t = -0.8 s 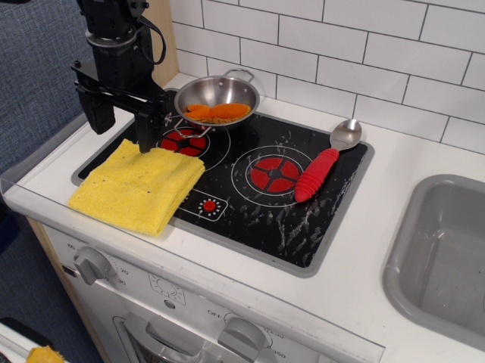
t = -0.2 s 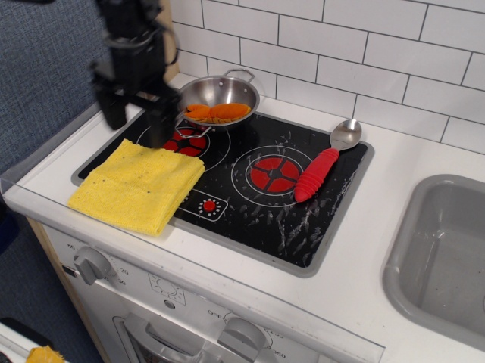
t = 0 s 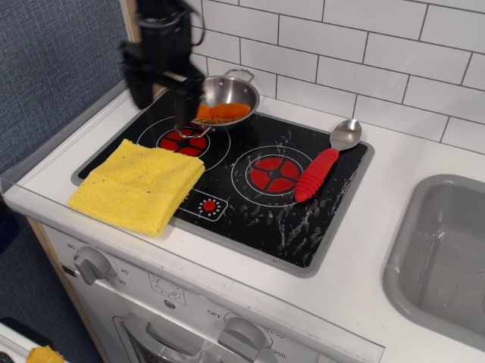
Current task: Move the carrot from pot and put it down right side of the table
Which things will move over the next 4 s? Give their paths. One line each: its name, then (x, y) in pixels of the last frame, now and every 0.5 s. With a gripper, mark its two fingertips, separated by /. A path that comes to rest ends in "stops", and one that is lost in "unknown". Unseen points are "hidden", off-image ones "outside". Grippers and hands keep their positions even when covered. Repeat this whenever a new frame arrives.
orange plush toy: (218, 113) (218, 113) (216, 104) (212, 82) (208, 60) (173, 103) (138, 146) (130, 175) (140, 194)
black robot gripper: (143, 107)/(183, 127) (173, 110)/(209, 126) (189, 107)/(220, 119) (185, 94)/(208, 103) (182, 80)/(197, 86) (144, 125)/(163, 132) (107, 170)/(128, 178) (90, 172)/(123, 184) (88, 145)/(136, 165)

